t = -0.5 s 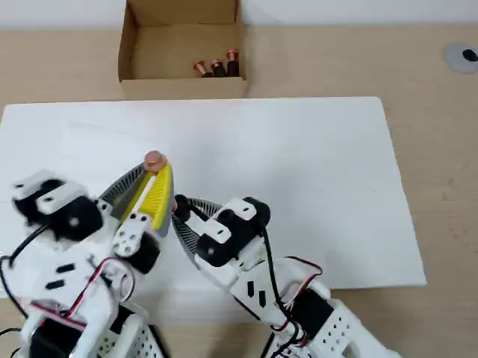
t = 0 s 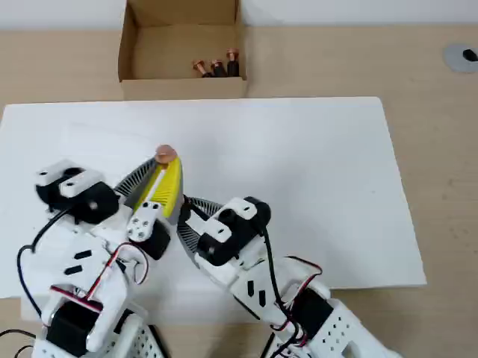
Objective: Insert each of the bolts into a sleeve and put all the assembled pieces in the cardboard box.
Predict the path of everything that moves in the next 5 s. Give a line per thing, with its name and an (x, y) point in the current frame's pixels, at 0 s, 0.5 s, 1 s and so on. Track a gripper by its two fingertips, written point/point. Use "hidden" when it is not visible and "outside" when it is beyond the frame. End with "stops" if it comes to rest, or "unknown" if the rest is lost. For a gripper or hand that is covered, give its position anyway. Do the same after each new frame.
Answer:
copper bolt: (167, 157) (176, 173) (186, 190) (198, 193) (214, 176) (238, 150) hidden hidden hidden hidden hidden
black sleeve: (182, 208) (185, 207) (189, 206) (198, 198) (216, 181) (239, 155) hidden hidden hidden hidden hidden
left gripper: (159, 157)/(176, 157) (171, 178)/(185, 180) (183, 199)/(193, 202) (167, 199)/(182, 202) (110, 170)/(141, 169) (61, 166)/(93, 157) (71, 179)/(97, 170) (83, 185)/(107, 175) (88, 187)/(111, 176) stops
right gripper: (176, 213)/(186, 198) (180, 211)/(191, 195) (184, 208)/(196, 192) (192, 199)/(206, 185) (207, 181)/(223, 170) (228, 154)/(247, 144) (215, 103)/(233, 95) (203, 65)/(220, 58) (201, 59)/(219, 52) (201, 53)/(224, 45) (202, 42)/(231, 33)

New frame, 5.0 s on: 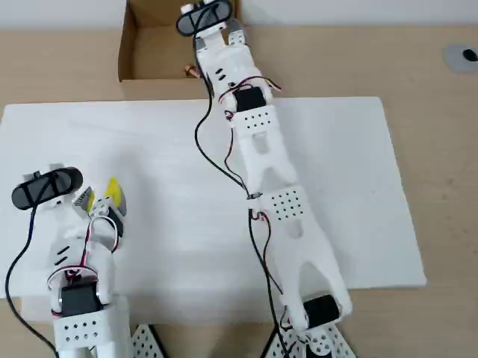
left gripper: (90, 187)/(113, 177) (95, 189)/(112, 182) (101, 190)/(112, 186) (105, 191)/(111, 190) stops
right gripper: (202, 42)/(231, 33) (238, 69)/(263, 62) (275, 95)/(296, 90) (307, 133)/(323, 131) (310, 193)/(321, 192) (299, 207)/(308, 206) (295, 207)/(302, 206) stops

